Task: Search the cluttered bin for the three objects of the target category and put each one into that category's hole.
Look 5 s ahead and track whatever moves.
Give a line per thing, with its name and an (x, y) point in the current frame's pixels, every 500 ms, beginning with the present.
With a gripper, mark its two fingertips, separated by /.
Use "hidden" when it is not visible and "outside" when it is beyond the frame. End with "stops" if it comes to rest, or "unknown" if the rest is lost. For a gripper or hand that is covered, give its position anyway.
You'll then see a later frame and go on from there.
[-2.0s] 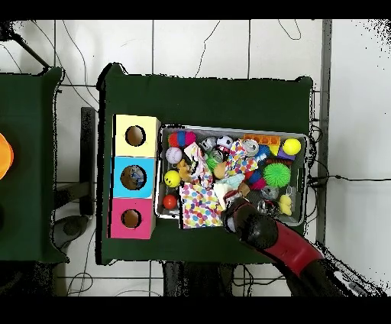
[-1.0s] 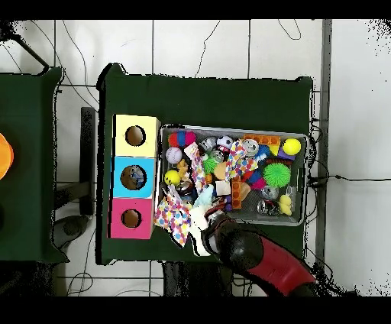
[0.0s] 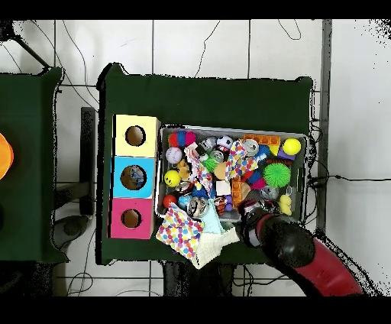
gripper: (245, 209)/(245, 209) (257, 197)/(257, 197) (265, 186)/(267, 190) (273, 181)/(278, 191) (270, 180)/(276, 190) (264, 182)/(268, 191) (259, 185)/(263, 194) (260, 183)/(264, 192) (265, 180)/(269, 189) (269, 178)/(273, 187) (270, 178)/(275, 187)

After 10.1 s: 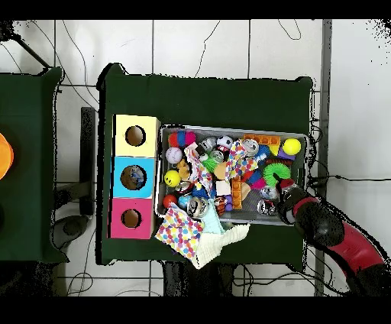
gripper: (278, 177)/(282, 186) (280, 177)/(284, 186) (282, 178)/(286, 187) (278, 183)/(282, 192) (271, 188)/(275, 197) (268, 189)/(273, 198) (264, 190)/(268, 199) (262, 190)/(266, 199) (266, 188)/(271, 196) (270, 183)/(275, 191) (273, 181)/(279, 189)

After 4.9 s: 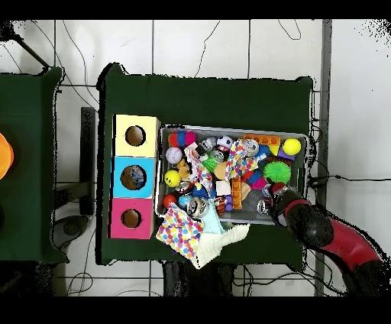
gripper: (272, 181)/(277, 190) (274, 180)/(279, 188) (274, 180)/(279, 188) (275, 179)/(281, 188) (277, 179)/(282, 187) (277, 179)/(283, 187) (279, 180)/(285, 188) (281, 181)/(286, 189) (281, 183)/(286, 192) (282, 188)/(287, 197) (282, 190)/(287, 198)

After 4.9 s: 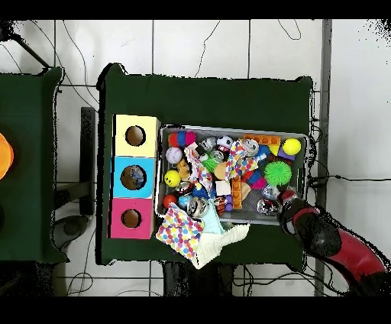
gripper: (282, 189)/(286, 197) (282, 191)/(286, 200) (275, 192)/(279, 200) (271, 189)/(275, 197) (270, 186)/(274, 194) (269, 185)/(274, 194) (267, 185)/(271, 193) (267, 185)/(272, 194) (268, 185)/(273, 194) (272, 185)/(277, 193) (272, 185)/(278, 193)

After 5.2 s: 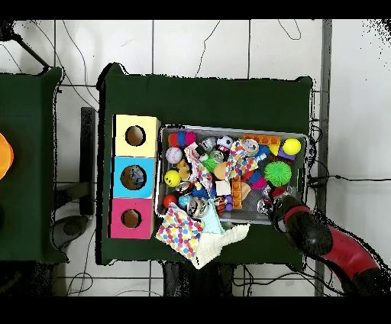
gripper: (272, 185)/(278, 193) (273, 184)/(278, 193) (277, 184)/(282, 193) (279, 185)/(283, 193) (278, 185)/(283, 193) (279, 185)/(283, 193) (279, 184)/(284, 193) (279, 184)/(284, 193) (279, 185)/(284, 193) (279, 185)/(284, 193) (279, 189)/(284, 197)

